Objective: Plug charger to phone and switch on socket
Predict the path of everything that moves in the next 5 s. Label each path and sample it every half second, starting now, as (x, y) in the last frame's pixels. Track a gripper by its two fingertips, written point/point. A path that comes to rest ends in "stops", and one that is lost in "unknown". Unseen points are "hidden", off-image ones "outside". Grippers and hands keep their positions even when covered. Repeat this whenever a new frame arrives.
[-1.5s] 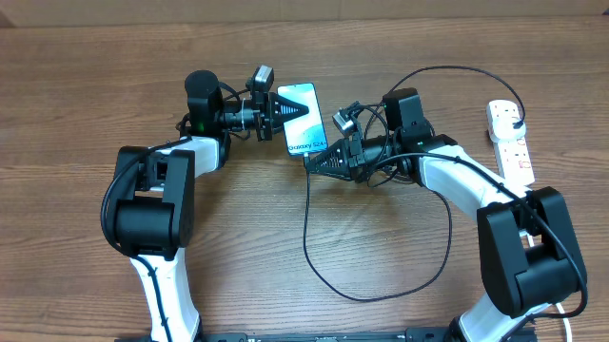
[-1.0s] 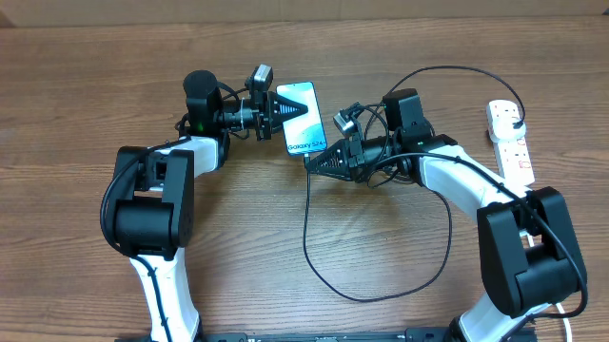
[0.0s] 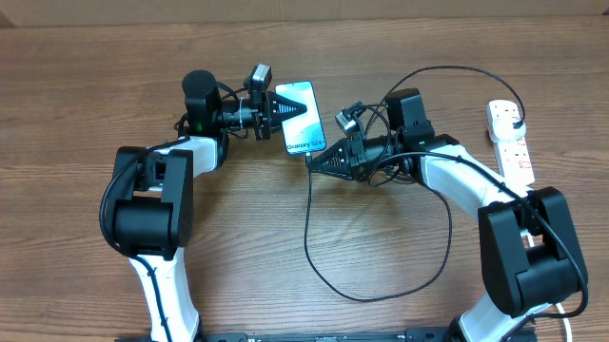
robot's right gripper: (312, 167)/(312, 167) (311, 164)/(311, 164) (312, 163)/(312, 163) (317, 160)/(317, 160) (317, 157)/(320, 164) (311, 167)/(315, 173) (308, 171)/(308, 172) (307, 170)/(307, 170) (306, 172)/(306, 172) (306, 164)/(312, 175) (338, 153)/(355, 163)

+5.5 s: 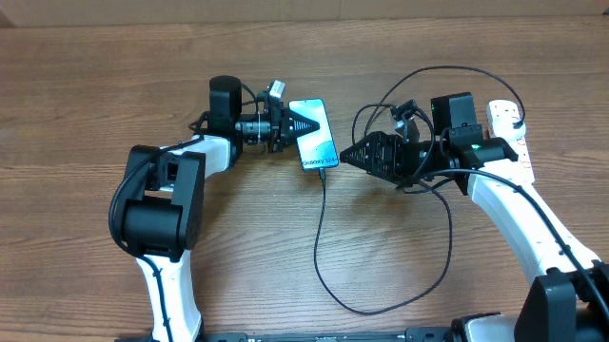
blue-screen smartphone: (314, 134) (307, 138) (301, 144) (295, 150) (293, 155) stops
black charger cable plug: (323, 174) (312, 179) (305, 184) (301, 189) (295, 194) stops
robot's left gripper: (314, 127)/(314, 126) (313, 132)/(313, 132) (292, 137)/(297, 135) (280, 145)/(295, 141) (278, 149)/(293, 145) (262, 151)/(278, 146) (231, 127)/(258, 125) (216, 178)/(259, 182) (215, 177)/(260, 182) (245, 154)/(282, 178) (250, 144)/(286, 172)
robot's right gripper: (344, 158)/(368, 169) (346, 162)/(372, 171) (347, 161)/(374, 171) (347, 163)/(375, 173) (347, 163)/(375, 173) (349, 169)/(378, 181) (379, 175)/(419, 184) (451, 173)/(502, 195) (518, 143)/(552, 181) (525, 147)/(555, 183) (540, 137)/(569, 172)

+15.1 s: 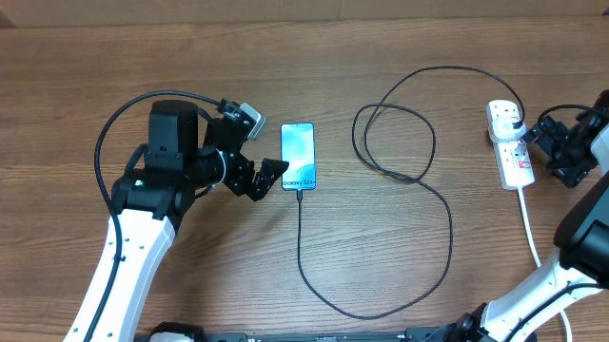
robot's right gripper: (524, 140)/(555, 170) (517, 145)/(546, 177) (519, 119)/(559, 152) (386, 159)/(432, 162) (370, 226)/(417, 230) (372, 221)/(419, 225) (389, 183)/(437, 168) (401, 203)/(447, 189) (404, 204)/(449, 191) (414, 199)/(460, 189) (414, 199)/(461, 189)

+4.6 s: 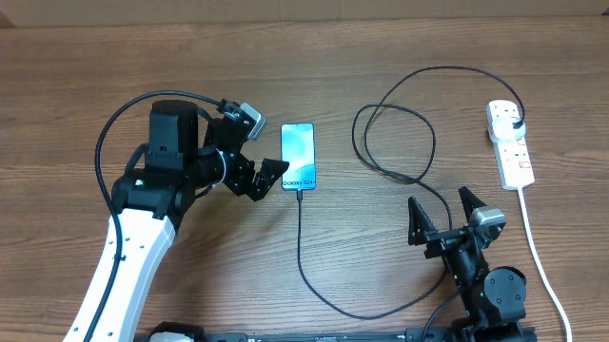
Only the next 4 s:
robot's left gripper: (251, 135)/(287, 165) (251, 135)/(287, 165) (245, 141)/(282, 169) (181, 173)/(237, 202) (162, 192)/(218, 196) (157, 202)/(207, 198) stops

